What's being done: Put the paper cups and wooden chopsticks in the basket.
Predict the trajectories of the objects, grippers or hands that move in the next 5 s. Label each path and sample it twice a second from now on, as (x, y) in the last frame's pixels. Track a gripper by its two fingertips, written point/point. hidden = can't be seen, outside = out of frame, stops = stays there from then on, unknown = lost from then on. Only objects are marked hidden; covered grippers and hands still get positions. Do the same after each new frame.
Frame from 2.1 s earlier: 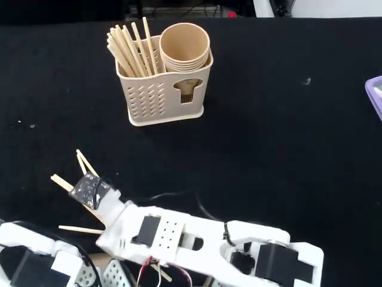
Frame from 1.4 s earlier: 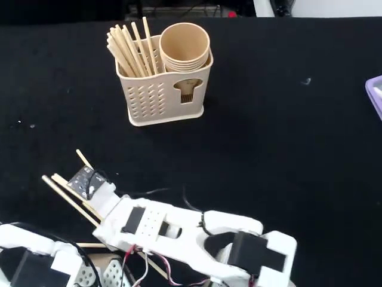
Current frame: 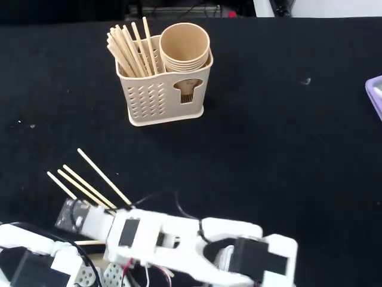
wooden chopstick: (124, 242) (103, 212) (92, 193) stops
wooden chopstick: (87, 209) (98, 198) (105, 192) stops
wooden chopstick: (100, 203) (106, 195) (115, 182) (119, 174) (119, 174) (118, 176) (117, 178) stops
wooden chopstick: (106, 199) (115, 183) (122, 174) (138, 173) (147, 172) (143, 175) (138, 181) (137, 184) (137, 184) (140, 180) (140, 179)
wooden chopstick: (128, 237) (137, 217) (148, 201) (168, 194) (177, 193) (173, 197) (168, 203) (167, 205) (167, 205) (170, 201) (170, 200)
wooden chopstick: (115, 188) hidden hidden hidden hidden hidden (164, 200) hidden (173, 194) hidden hidden
right gripper: (110, 242)/(116, 221) (120, 217)/(124, 203) (134, 197)/(139, 184) (153, 190)/(161, 173) (155, 185)/(165, 169) (150, 186)/(160, 173) (149, 190)/(156, 181) (147, 192)/(153, 183) (143, 193)/(149, 183) (146, 189)/(151, 181) (147, 187)/(152, 179)

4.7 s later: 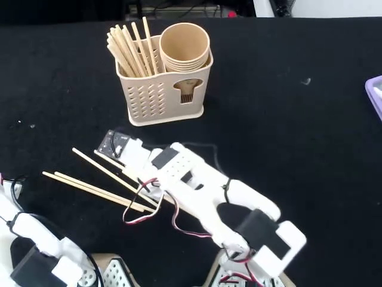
wooden chopstick: (140, 179) (140, 179) (141, 176) (138, 176) (137, 172) (133, 153) (113, 81) (121, 28) (133, 37) (137, 66) (137, 66)
wooden chopstick: hidden hidden hidden (174, 190) (174, 187) (174, 175) (146, 107) (142, 68) (144, 66) (133, 75) (133, 73)
left gripper: (5, 200)/(17, 197) (5, 200)/(17, 197) (5, 200)/(17, 197) (5, 200)/(17, 197) (5, 200)/(16, 198) (4, 201)/(15, 199) (4, 202)/(15, 199) (5, 200)/(17, 197) (6, 199)/(18, 196) (23, 191)/(37, 192) (87, 172)/(102, 189)
right gripper: (147, 187)/(152, 179) (147, 187)/(152, 179) (145, 182)/(151, 176) (144, 182)/(149, 176) (143, 178)/(147, 173) (145, 163)/(149, 158) (122, 91)/(128, 87) (108, 14)/(117, 10) (124, 15)/(134, 10) (149, 39)/(170, 31) (228, 124)/(248, 117)

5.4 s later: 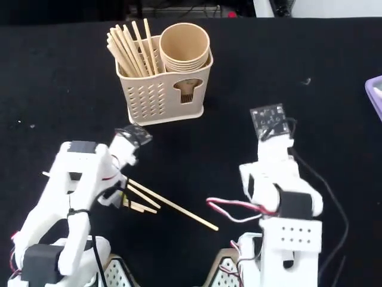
wooden chopstick: (93, 192) (93, 192) (91, 206) (88, 216) (85, 215) (101, 204) (108, 213) (106, 216) (97, 217) (95, 219) (97, 202)
wooden chopstick: (106, 193) (106, 193) (109, 199) (109, 206) (107, 205) (125, 191) (133, 198) (133, 201) (132, 197) (132, 199) (132, 182)
wooden chopstick: (116, 178) (116, 178) (119, 171) stops
wooden chopstick: (169, 202) (169, 202) (173, 193) (176, 188) stops
left gripper: (112, 181)/(125, 203) (113, 182)/(130, 208) (115, 192)/(124, 207) (115, 200)/(120, 208) (113, 200)/(118, 205) (129, 186)/(133, 192) (134, 194)/(139, 201) (124, 202)/(128, 207) (122, 200)/(125, 204) (122, 202)/(125, 206) (121, 185)/(125, 190)
right gripper: (246, 164)/(264, 159) (238, 170)/(255, 166) (237, 173)/(253, 168) stops

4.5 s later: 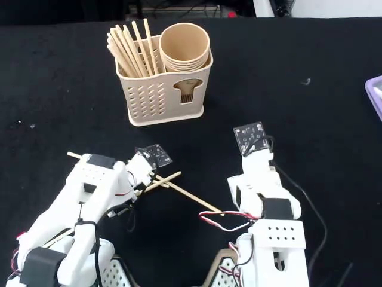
wooden chopstick: (95, 219) (97, 202) (93, 176) (94, 99) (118, 39) (124, 41) (132, 51) (135, 60) (138, 64) stops
wooden chopstick: (132, 199) (132, 182) (127, 155) (102, 51) (125, 6) (135, 14) (146, 44) (149, 68) stops
left gripper: (122, 202)/(125, 206) (121, 185)/(125, 190) (118, 157)/(122, 163) (97, 69)/(103, 72) (109, 0)/(118, 0) (113, 0)/(123, 0) (114, 0)/(128, 0) (107, 0)/(129, 0) (115, 0)/(136, 0) (100, 25)/(121, 25) (51, 134)/(66, 134)
right gripper: (236, 175)/(252, 170) (236, 175)/(252, 170) (236, 175)/(252, 170) (236, 164)/(252, 161) (235, 161)/(251, 159) (235, 161)/(251, 159) (234, 161)/(250, 159) (230, 161)/(247, 158) (230, 161)/(246, 158) (230, 161)/(246, 158) (217, 165)/(233, 157)

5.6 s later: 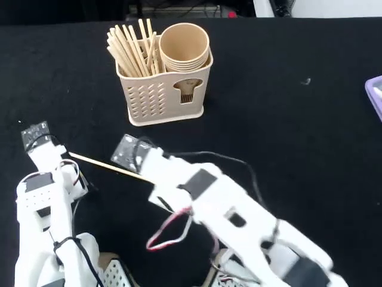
wooden chopstick: (118, 170) (118, 170) (127, 163) (128, 158) (129, 117) (127, 39) (129, 24) (135, 39) (142, 59) (144, 63) (144, 63)
wooden chopstick: hidden (176, 188) hidden hidden hidden (149, 78) (145, 60) (147, 62) stops
wooden chopstick: (133, 73) (133, 73) (133, 73) (133, 73) (133, 73) (133, 73) (133, 73) (133, 73) (132, 80) stops
left gripper: (67, 174)/(82, 172) (67, 175)/(83, 173) (67, 175)/(83, 173) (67, 175)/(83, 173) (67, 175)/(83, 173) (67, 175)/(83, 173) (67, 175)/(83, 173) (67, 175)/(83, 173) (67, 175)/(83, 173) (64, 168)/(79, 166) (63, 169)/(76, 167)
right gripper: (150, 190)/(160, 170) (144, 184)/(155, 167) (143, 174)/(147, 168) (142, 168)/(147, 163) (136, 124)/(142, 119) (122, 42)/(131, 37) (114, 0)/(123, 0) (124, 23)/(133, 20) (140, 25)/(156, 16) (204, 96)/(222, 92) (234, 149)/(249, 149)

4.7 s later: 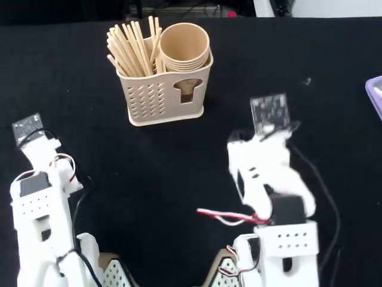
left gripper: (62, 164)/(76, 162) (75, 177)/(87, 176) (90, 190)/(99, 190) (91, 193)/(100, 193) stops
right gripper: (235, 132)/(253, 130) (232, 158)/(245, 158) (232, 179)/(242, 178) (233, 187)/(242, 185) stops

